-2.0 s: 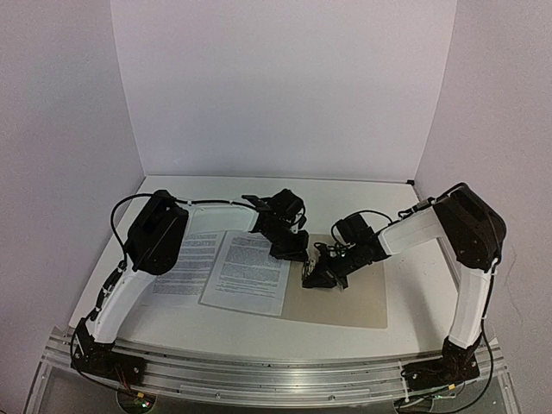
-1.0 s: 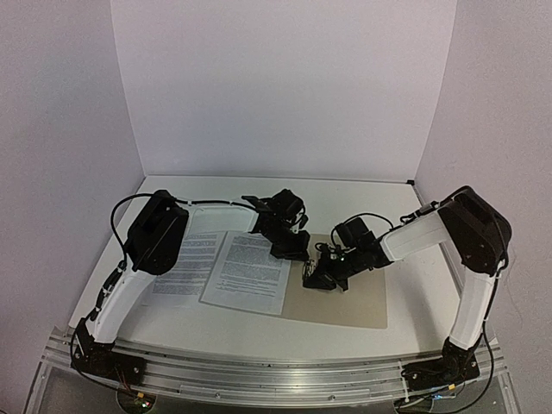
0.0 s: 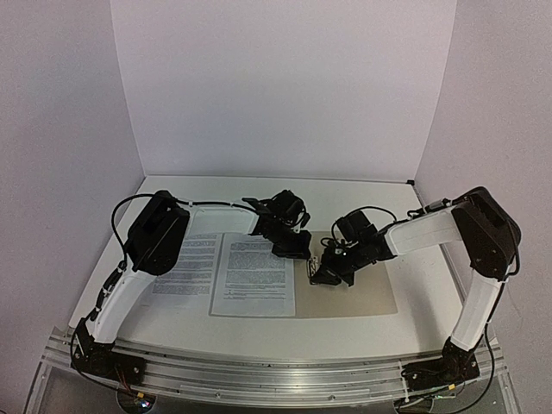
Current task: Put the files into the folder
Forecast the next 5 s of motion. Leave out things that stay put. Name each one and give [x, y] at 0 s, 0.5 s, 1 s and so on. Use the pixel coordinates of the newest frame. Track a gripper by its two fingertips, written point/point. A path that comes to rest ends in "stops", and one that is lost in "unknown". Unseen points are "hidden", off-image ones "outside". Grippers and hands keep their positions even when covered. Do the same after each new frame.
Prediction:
robot's left gripper: [306, 258]/[306, 258] [305, 257]/[305, 257] [301, 256]/[306, 256] [297, 250]/[302, 250] [264, 222]/[270, 224] [228, 259]/[233, 263] [226, 257]/[231, 262] [215, 240]/[231, 252] [137, 240]/[164, 235] [143, 269]/[166, 257] [156, 261]/[172, 250]
robot's right gripper: [315, 280]/[315, 280] [312, 271]/[312, 271] [307, 250]/[312, 253] [320, 246]/[321, 247] [311, 281]/[311, 281] [297, 255]/[297, 255] [298, 243]/[298, 243] [288, 225]/[293, 227] [214, 240]/[230, 244] [193, 267]/[210, 268] [185, 266]/[202, 269]

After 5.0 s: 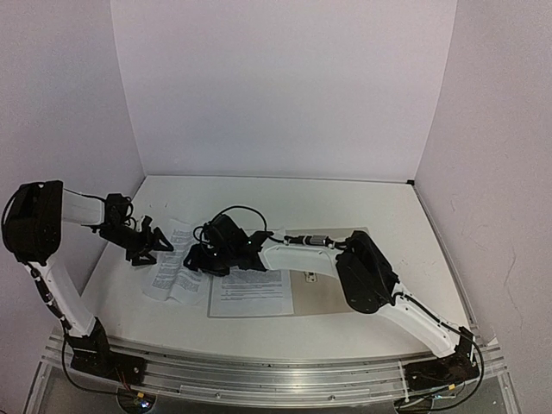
printed white paper sheet: [183, 263] [186, 262] [184, 262] [184, 263] [182, 261] [183, 258] [184, 253] [186, 250] [196, 254] [208, 261] [216, 264]
robot's left gripper: [156, 261]/[172, 250] [160, 266]/[170, 259] [167, 267]/[167, 267] [163, 267]/[163, 267] [165, 265]/[165, 265] [183, 258]/[183, 258] [189, 249]/[189, 249] [193, 245]/[193, 245] [197, 249]/[197, 249] [199, 253]/[199, 253] [206, 256]/[206, 256]
robot's right gripper: [185, 266]/[202, 269] [184, 265]/[200, 270] [179, 266]/[194, 272] [184, 265]/[198, 272] [178, 262]/[193, 270] [175, 261]/[190, 270] [175, 261]/[190, 270] [174, 249]/[190, 257] [192, 251]/[208, 261] [203, 249]/[220, 260] [212, 253]/[224, 263]

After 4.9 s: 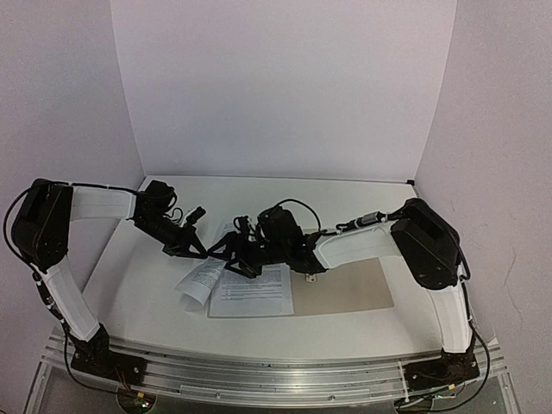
printed white paper sheet: [216, 265] [217, 261] [217, 260] [215, 259] [217, 244] [236, 211] [255, 174] [264, 143] [269, 137] [282, 141] [328, 203]
robot's left gripper: [206, 256]/[206, 256] [205, 253]/[209, 251] [201, 255]/[211, 248] [210, 250]/[213, 246] [211, 241]/[211, 241] [233, 204]/[233, 204] [221, 154]/[221, 154] [222, 124]/[222, 124] [226, 120]/[226, 120] [225, 134]/[232, 142] [205, 150]/[227, 166]
robot's right gripper: [209, 252]/[225, 265] [219, 259]/[224, 264] [219, 261]/[224, 265] [217, 263]/[222, 267] [219, 259]/[229, 266] [285, 204]/[300, 215] [301, 218]/[322, 212] [293, 193]/[310, 176] [288, 163]/[292, 155] [295, 157]/[295, 156] [341, 187]/[341, 187]

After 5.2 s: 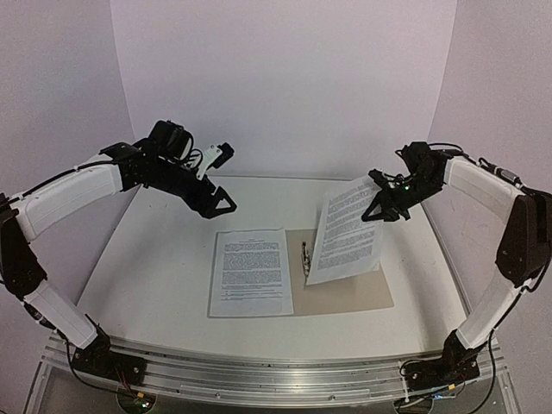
printed white paper sheet: [348, 231] [353, 259] [351, 264] [352, 266] [348, 260] [347, 256] [346, 259] [345, 265] [346, 268] stops
robot's left gripper: [215, 190]/[234, 208] [225, 240]/[240, 258] [223, 261]/[237, 278] [220, 274]/[235, 289] stops
robot's right gripper: [364, 218]/[364, 218] [363, 242]/[363, 242] [359, 252]/[359, 252] [365, 256]/[366, 256] [359, 247]/[359, 247] [365, 242]/[365, 242] [358, 245]/[358, 245] [355, 255]/[355, 255] [357, 259]/[366, 260] [357, 258]/[374, 259] [362, 260]/[384, 260]

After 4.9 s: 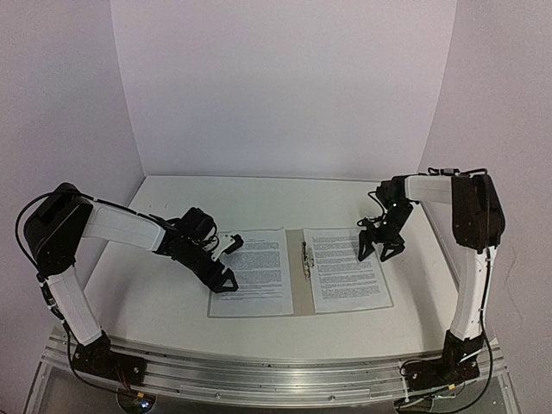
tan folder with metal clip: [296, 272] [296, 272] [294, 272] [284, 274] [269, 280] [266, 280] [266, 280] [266, 280] [271, 283] stops
printed white paper sheet: [346, 270] [346, 270] [344, 270] [334, 273] [317, 281] [311, 283] [311, 283] [311, 283] [318, 288] stops
robot's left gripper: [220, 274]/[235, 288] [219, 274]/[235, 289] [218, 274]/[233, 289] [228, 263]/[240, 278] [248, 248]/[258, 258] [255, 245]/[265, 251] [260, 246]/[270, 250] [259, 244]/[270, 248] [258, 245]/[270, 249] [255, 247]/[266, 251] [248, 260]/[259, 263]
robot's right gripper: [360, 259]/[382, 259] [366, 235]/[389, 236] [358, 243]/[380, 250] [345, 242]/[365, 251] [332, 259]/[353, 268] [337, 237]/[361, 241] [278, 253]/[284, 255] [274, 260]/[275, 261] [274, 275]/[274, 275] [269, 255]/[271, 256] [283, 241]/[284, 241]

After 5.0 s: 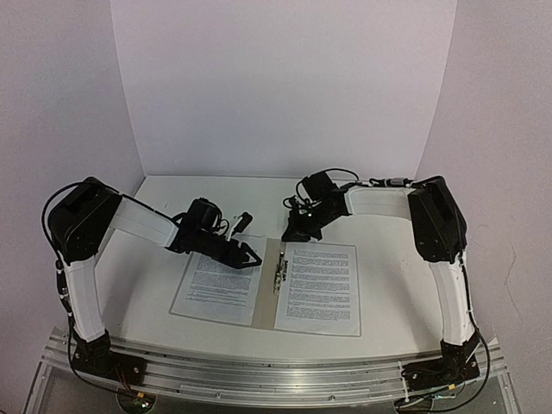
printed white paper sheet: [318, 288] [318, 288] [317, 294] [316, 302] [316, 302] [316, 302] [316, 302] [316, 302] [316, 302] [316, 302] [315, 296]
robot's left gripper: [248, 259]/[260, 262] [245, 265]/[256, 268] [245, 265]/[256, 268] [246, 269]/[256, 273] [246, 281]/[236, 313] [249, 304]/[238, 334] [247, 309]/[237, 336] [246, 309]/[237, 336] [248, 305]/[240, 333] [247, 306]/[239, 336] [254, 302]/[247, 333]
robot's right gripper: [284, 239]/[284, 240] [281, 250]/[281, 250] [279, 256]/[279, 256] [282, 261]/[282, 261] [285, 262]/[285, 262] [284, 263]/[284, 263] [282, 263]/[282, 263] [280, 284]/[280, 284] [322, 282]/[335, 285] [345, 275]/[370, 283] [334, 257]/[357, 265]

